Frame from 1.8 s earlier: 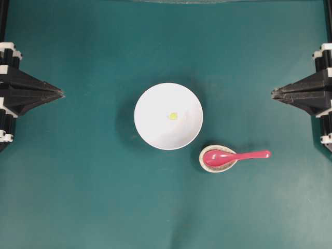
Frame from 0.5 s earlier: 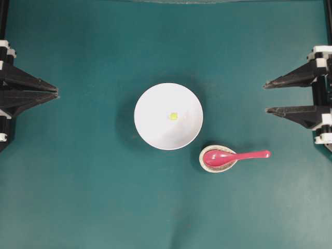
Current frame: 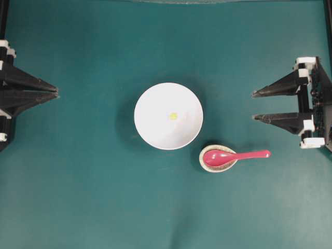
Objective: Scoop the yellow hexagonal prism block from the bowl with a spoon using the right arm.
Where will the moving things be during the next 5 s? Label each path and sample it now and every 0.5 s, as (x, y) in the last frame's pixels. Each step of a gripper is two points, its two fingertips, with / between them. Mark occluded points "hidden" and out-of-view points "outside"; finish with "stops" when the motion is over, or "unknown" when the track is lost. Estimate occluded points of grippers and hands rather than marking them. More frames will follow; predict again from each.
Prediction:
right gripper: (252, 95)/(253, 118) (250, 117)/(253, 138) (245, 132)/(249, 152) (241, 142)/(244, 161) (239, 148)/(240, 166) (240, 148)/(241, 166) (240, 148)/(241, 166) (240, 149)/(241, 165) (240, 151)/(241, 162) stops

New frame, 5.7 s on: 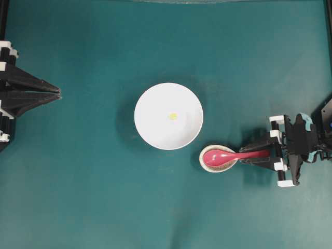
red spoon: (233, 157) (233, 157) (233, 157) (233, 156) (228, 144) (222, 128) (216, 118) (211, 113) (202, 109) (195, 108) (197, 107)
right gripper: (240, 151)/(240, 161) (240, 151)/(240, 161) (238, 152)/(239, 161) (239, 151)/(240, 161) (235, 138)/(236, 148) (230, 121)/(230, 131) (225, 110)/(225, 120) (223, 105)/(223, 115) (213, 100)/(212, 109) (204, 100)/(203, 107) (205, 99)/(204, 106)

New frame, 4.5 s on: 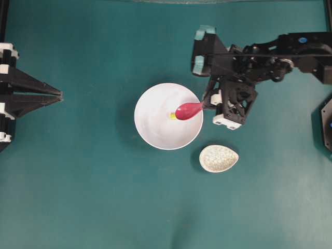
red spoon: (195, 108) (198, 106) (197, 109) (195, 111) (194, 112) (192, 112) (188, 112) (183, 112) (178, 113) (174, 114) (172, 115)
yellow hexagonal block: (174, 116) (174, 116) (174, 116) (174, 116) (174, 116) (174, 116) (171, 117) (164, 118) (158, 119) (154, 119) (151, 119)
right gripper: (203, 100)/(202, 107) (205, 99)/(204, 106) (204, 102)/(203, 108) (200, 102)/(201, 109) (197, 103)/(199, 110) (195, 103)/(197, 110) (192, 103)/(194, 110) (186, 105)/(188, 112) (181, 106)/(183, 113) (178, 108)/(179, 114) (176, 109)/(176, 116)

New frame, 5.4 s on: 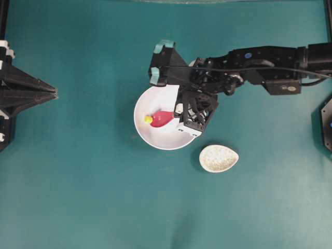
red spoon: (170, 117) (168, 115) (166, 113) (166, 112) (165, 111) (164, 112) (165, 110) (167, 107) (170, 102) (174, 98) (176, 97)
yellow hexagonal block: (148, 119) (148, 117) (147, 115) (146, 114) (146, 112) (145, 112) (145, 110) (148, 107) (152, 102) (156, 97) (159, 96)
right gripper: (175, 110)/(174, 117) (174, 108)/(173, 115) (173, 107)/(172, 114) (173, 106)/(172, 113) (173, 106)/(172, 113) (173, 106)/(171, 114) (174, 105)/(172, 113) (177, 102)/(175, 110) (181, 98)/(179, 106) (185, 93)/(184, 102) (188, 92)/(186, 102)

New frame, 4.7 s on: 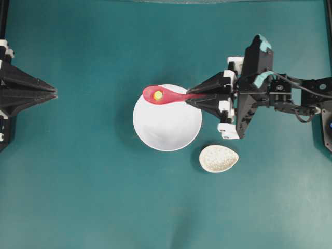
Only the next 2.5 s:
red spoon: (175, 96) (177, 98) (182, 96) (184, 96) (185, 97) (186, 98)
yellow hexagonal block: (158, 95) (159, 96) (164, 95) (166, 95) (168, 96) (169, 97)
right gripper: (187, 92)/(185, 101) (189, 93)/(187, 102) (194, 92)/(193, 101) (197, 91)/(196, 101) stops

